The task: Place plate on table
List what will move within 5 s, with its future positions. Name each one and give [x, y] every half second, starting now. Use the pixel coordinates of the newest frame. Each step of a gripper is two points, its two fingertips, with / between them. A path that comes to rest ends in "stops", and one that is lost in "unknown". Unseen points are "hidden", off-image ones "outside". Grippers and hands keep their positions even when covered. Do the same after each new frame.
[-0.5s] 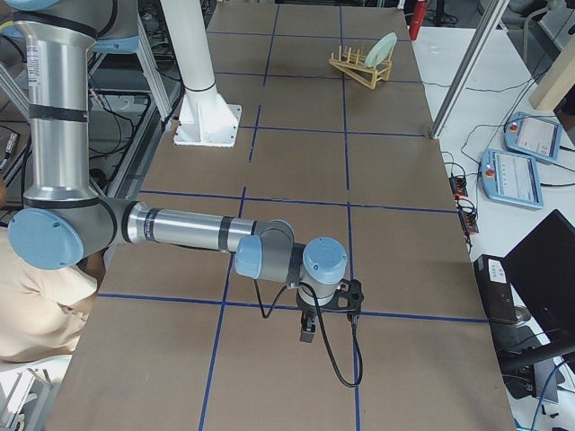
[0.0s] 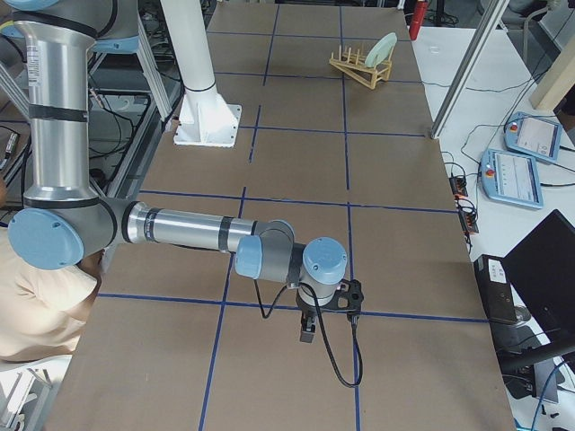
pale green plate: [381, 50] [381, 50] [381, 50] [381, 50] [381, 50] [381, 49] [381, 47] [382, 45] [377, 48] [370, 52] [362, 58]
right gripper: outside outside outside outside [384, 27]/[395, 20] [385, 28]/[395, 22] [388, 29]/[394, 25] [390, 30]/[394, 28] [387, 36]/[390, 34] [382, 42]/[385, 40] [375, 50]/[378, 49]

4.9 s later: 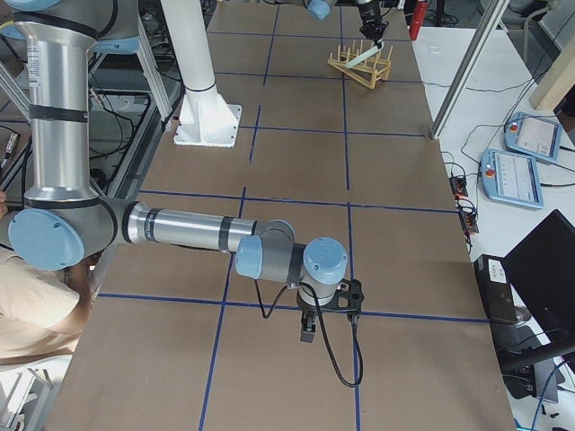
pale green plate: [365, 56] [342, 70] [320, 84] [299, 97] stops
right gripper: [378, 48]/[381, 46] [356, 68]/[359, 68] [335, 89]/[338, 90] [314, 108]/[318, 110] [313, 101]/[320, 109] [348, 53]/[354, 58] outside outside outside outside outside

